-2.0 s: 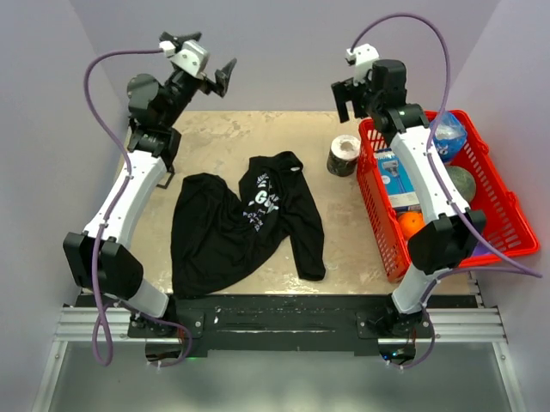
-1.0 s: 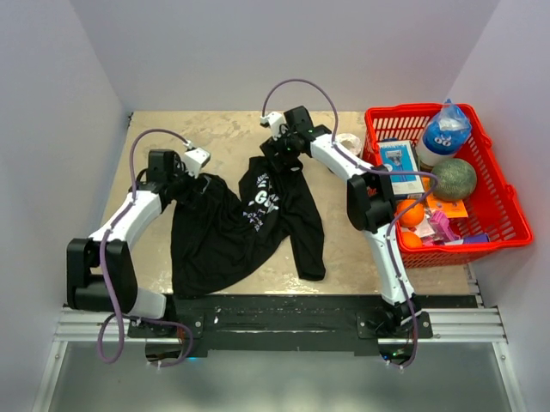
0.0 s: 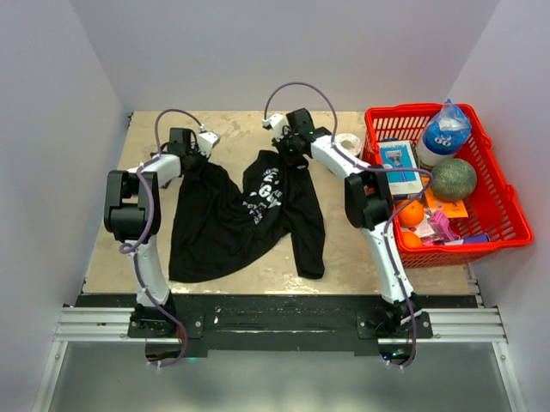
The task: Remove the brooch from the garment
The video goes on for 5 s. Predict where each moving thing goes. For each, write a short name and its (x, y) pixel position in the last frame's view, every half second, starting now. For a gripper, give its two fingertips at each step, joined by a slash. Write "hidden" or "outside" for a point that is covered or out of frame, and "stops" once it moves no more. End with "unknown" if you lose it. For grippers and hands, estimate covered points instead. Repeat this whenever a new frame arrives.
black printed T-shirt: (244, 216) (247, 176) (273, 205) (272, 208) (272, 208) (272, 208) (272, 208) (275, 187) (251, 171) (264, 155) (262, 153)
round multicoloured brooch: hidden hidden (320, 220) (321, 220) (321, 220) (321, 220) (321, 220) (327, 188) (316, 167) (334, 177) (359, 182)
robot's left gripper: (198, 173)/(199, 173) (179, 113)/(179, 114) (180, 210)/(183, 213) (187, 193)/(199, 202) (187, 191)/(200, 199) (171, 209)/(189, 220) (178, 230)/(180, 231) (165, 185)/(166, 185) (143, 124)/(144, 124) (113, 90)/(114, 90) (52, 79)/(53, 79)
robot's right gripper: (283, 160)/(283, 160) (315, 137)/(315, 137) (328, 213)/(334, 206) (308, 171)/(318, 164) (307, 167)/(315, 163) (309, 165)/(318, 160) (310, 167)/(310, 167) (338, 109)/(338, 109) (344, 88)/(344, 88) (403, 52)/(403, 52) (473, 42)/(473, 42)

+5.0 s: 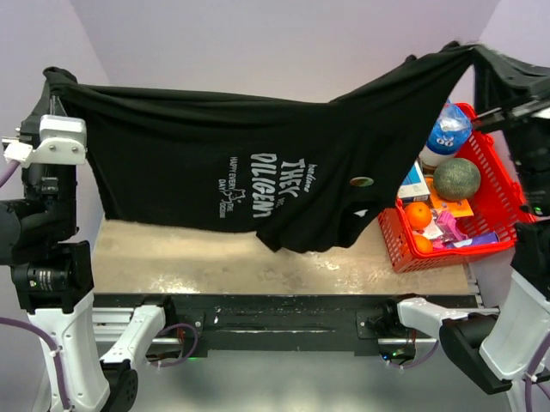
black printed T-shirt: (260, 154) (254, 177) (271, 126) (275, 121) (264, 177) (258, 202) (256, 211) (256, 211) (256, 212) (256, 212) (255, 218)
round multicoloured brooch: (362, 181) (363, 196) (354, 126) (371, 157) (373, 184) (331, 181) (316, 179) (315, 178) (315, 178) (315, 178) (315, 184)
robot's left gripper: (49, 78)/(50, 78) (78, 75)/(79, 76) (98, 63)/(99, 64) (44, 65)/(45, 66) (74, 66)/(75, 66) (160, 130)/(161, 131) (177, 148)/(177, 149) (183, 143)/(191, 147) (193, 149)/(203, 160) (195, 223)/(195, 223) (188, 238)/(188, 238)
robot's right gripper: (480, 40)/(480, 40) (448, 29)/(448, 29) (434, 4)/(434, 4) (540, 0)/(540, 0) outside (338, 88)/(338, 88) (312, 113)/(312, 113) (309, 108)/(314, 106) (315, 140)/(325, 135) (323, 211)/(323, 210) (335, 230)/(335, 230)

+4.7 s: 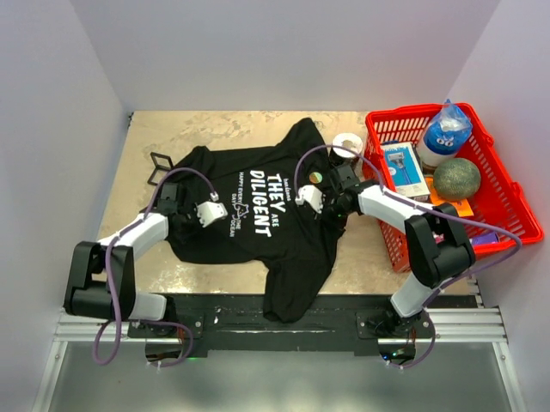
black printed T-shirt: (256, 212) (253, 224) stops
round multicoloured brooch: (315, 178) (315, 189) (315, 192) (315, 192) (317, 193) (317, 193) (317, 193) (317, 193) hidden hidden hidden
robot's left gripper: (191, 231)/(191, 232) (183, 253)/(183, 254) (181, 229)/(182, 229) (222, 183)/(225, 186) (222, 192)/(225, 194) (220, 194)/(223, 196) stops
robot's right gripper: (327, 227)/(327, 227) (345, 239)/(345, 239) (337, 229)/(337, 229) (314, 191)/(319, 184) (304, 190)/(315, 180) (305, 193)/(314, 183) (309, 195)/(318, 184) (311, 193)/(320, 183) (309, 195)/(318, 184) (311, 196)/(318, 185) (311, 195)/(316, 189)

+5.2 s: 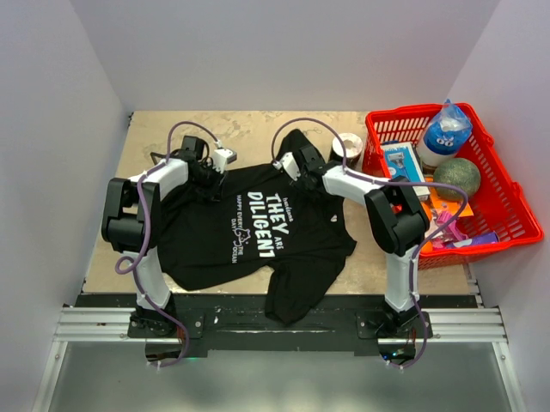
robot's left gripper: (217, 196)/(221, 199) (217, 197)/(221, 200) (217, 197)/(221, 200) (219, 197)/(222, 200) (222, 197)/(225, 199) (219, 196)/(223, 198) (216, 203)/(220, 205) (214, 209)/(218, 212) stops
robot's right gripper: (313, 194)/(318, 187) (316, 184)/(321, 178) (322, 179)/(324, 177) (321, 178)/(321, 178) (318, 191)/(318, 191) (329, 185)/(336, 172) (328, 188)/(328, 173) (327, 194)/(325, 181) (327, 185)/(324, 173) (328, 189)/(324, 178) (324, 188)/(320, 178)

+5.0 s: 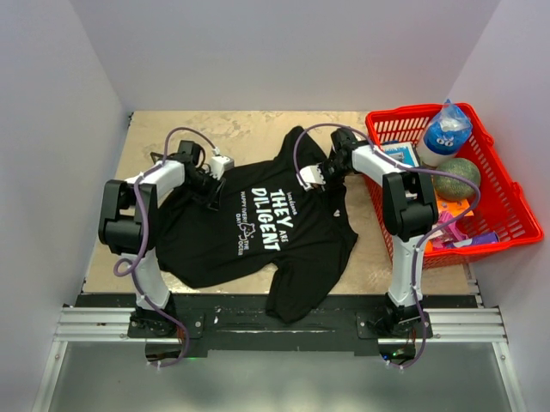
round multicoloured brooch: hidden hidden hidden hidden hidden hidden hidden hidden (317, 199) (312, 206) (308, 208)
robot's left gripper: (215, 206)/(219, 208) (217, 202)/(221, 205) (219, 200)/(222, 203) (219, 200)/(223, 202) (219, 200)/(223, 202) (219, 199)/(223, 202) (224, 196)/(228, 198) (240, 198)/(243, 201) (258, 197)/(261, 199) (291, 194)/(293, 196) (294, 199)/(296, 200)
robot's right gripper: (324, 188)/(320, 178) (317, 183)/(313, 172) (308, 177)/(305, 167) (305, 183)/(301, 174) (300, 187)/(296, 181) (299, 184)/(298, 182) (305, 178)/(304, 177) (305, 182)/(305, 181) (306, 206)/(306, 205) (309, 207)/(310, 207) (305, 194)/(306, 194)

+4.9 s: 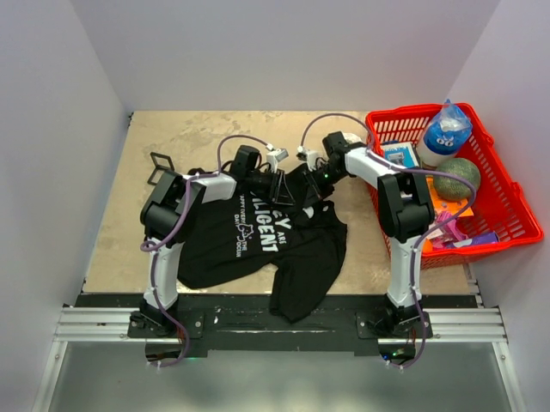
round multicoloured brooch: (308, 211) (309, 200) (310, 190) (307, 189) (305, 187) (311, 184) (313, 192) (318, 198) (317, 205) (318, 217) (319, 222)
robot's left gripper: (292, 201)/(295, 202) (299, 196)/(301, 197) (298, 190)/(304, 191) (294, 185)/(297, 188) (297, 198)/(297, 197) (296, 193)/(297, 193) (295, 188)/(296, 189) (296, 187)/(297, 188) (293, 198)/(295, 199) (268, 177)/(279, 185) (282, 182)/(288, 196)
robot's right gripper: (306, 206)/(306, 206) (307, 180)/(308, 180) (307, 183)/(307, 183) (302, 184)/(303, 183) (300, 181)/(301, 180) (308, 180)/(308, 179) (303, 184)/(303, 183) (313, 194)/(313, 193) (311, 201)/(311, 201) (312, 220)/(313, 219) (318, 210)/(325, 203)

